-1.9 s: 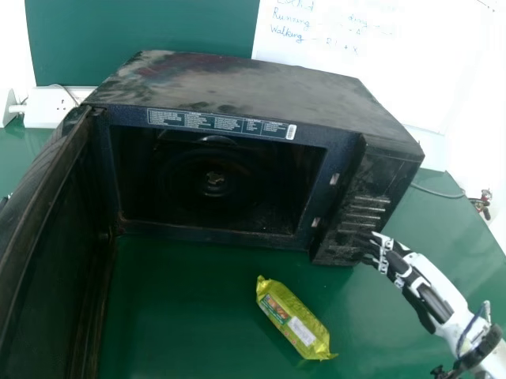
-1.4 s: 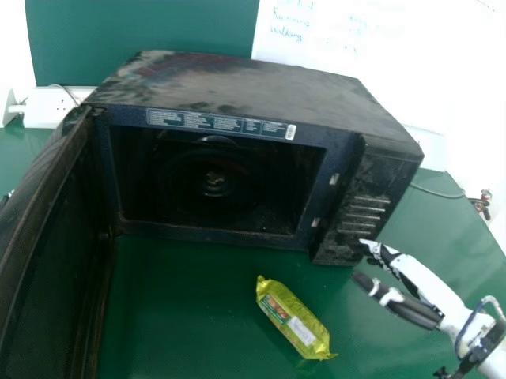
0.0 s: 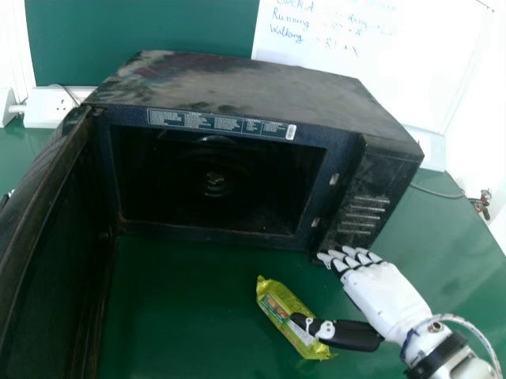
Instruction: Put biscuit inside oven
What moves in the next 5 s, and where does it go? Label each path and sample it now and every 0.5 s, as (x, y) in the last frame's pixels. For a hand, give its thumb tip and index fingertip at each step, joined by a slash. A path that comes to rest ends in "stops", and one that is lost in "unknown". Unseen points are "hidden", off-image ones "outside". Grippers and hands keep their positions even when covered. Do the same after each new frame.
yellow-green biscuit packet: (293, 318) (293, 318) (293, 318) (293, 318) (293, 318) (293, 317) (296, 312) (300, 307) (303, 303) (305, 301) (308, 298)
right robot hand: (290, 317)/(317, 255) (284, 321)/(311, 260) (280, 326)/(305, 267) (277, 337)/(299, 279) (281, 340)/(301, 285) (282, 332)/(305, 283) (284, 330)/(306, 282) (286, 328)/(306, 281) (287, 321)/(309, 281) (287, 311)/(313, 280) (288, 301)/(317, 279)

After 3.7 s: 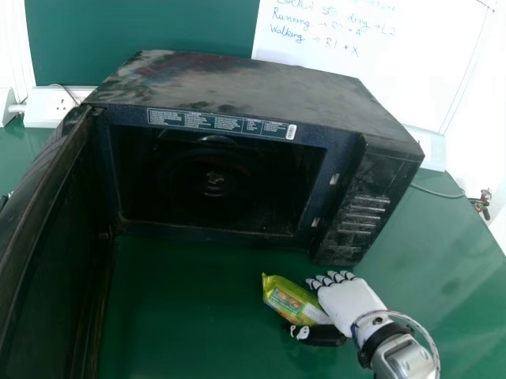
yellow-green biscuit packet: (301, 305) (304, 302) (306, 300) (305, 297) (290, 292) (275, 280) (261, 267) (246, 250) (238, 220) (240, 203) (246, 189)
right robot hand: (287, 328)/(306, 281) (287, 317)/(310, 280) (288, 307)/(314, 279) (285, 298)/(315, 278) (271, 293)/(303, 272) (258, 282)/(290, 260) (244, 269)/(277, 247) (228, 252)/(260, 230) (220, 221)/(253, 200) (220, 201)/(252, 184) (225, 186)/(256, 171)

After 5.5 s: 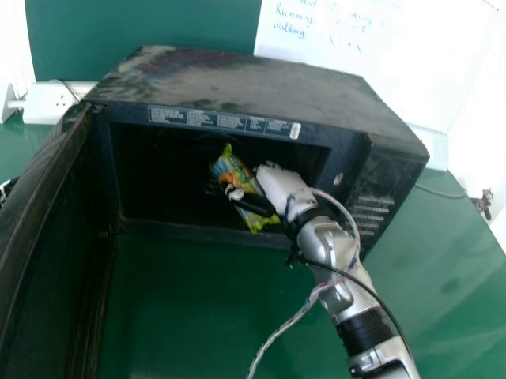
yellow-green biscuit packet: (243, 188) (241, 183) (239, 178) (238, 175) (239, 177) (239, 178) (238, 182) stops
right robot hand: (221, 183)/(253, 170) (220, 177)/(251, 166) (219, 170)/(250, 161) (218, 166)/(249, 159) (221, 168)/(251, 161) (221, 169)/(250, 161) (217, 173)/(244, 157) (213, 171)/(243, 152) (208, 168)/(241, 145) (208, 176)/(242, 145) (210, 183)/(248, 152)

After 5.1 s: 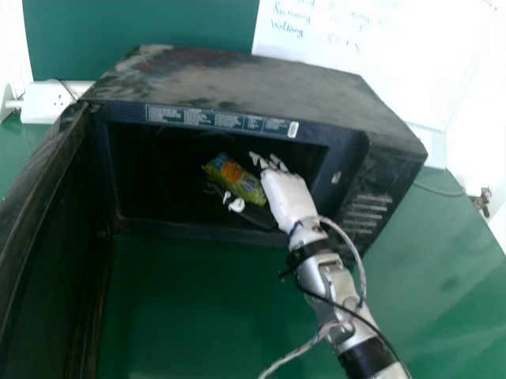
black microwave oven door: (49, 265) (49, 265) (49, 265) (49, 265) (49, 265) (49, 265) (49, 265) (59, 266) (123, 262) (206, 236) (218, 203)
right robot hand: (211, 185)/(250, 153) (213, 214)/(248, 169) (220, 240)/(248, 185) (260, 248)/(268, 190) (346, 237)/(320, 196) (423, 235)/(371, 220) (450, 235)/(401, 219) (463, 234)/(418, 219) (459, 232)/(418, 218) (457, 230)/(419, 216) (454, 228)/(418, 215)
left robot hand: outside outside outside outside outside outside outside outside (24, 247)/(69, 211) (51, 274)/(110, 222) (77, 307)/(124, 239)

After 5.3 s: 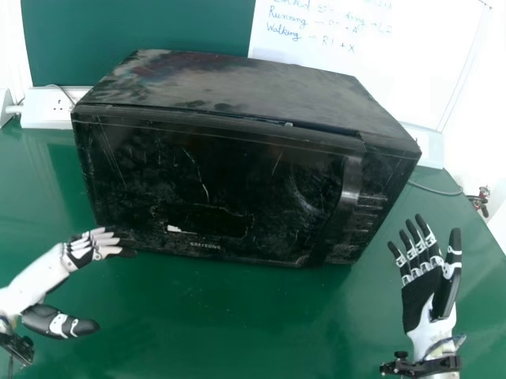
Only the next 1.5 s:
right robot hand: (456, 228)/(417, 214) (447, 223)/(414, 210) (440, 223)/(411, 211) (438, 223)/(412, 211)
left robot hand: (99, 327)/(136, 253) (119, 312)/(150, 240) (140, 285)/(164, 220) (150, 272)/(172, 208)

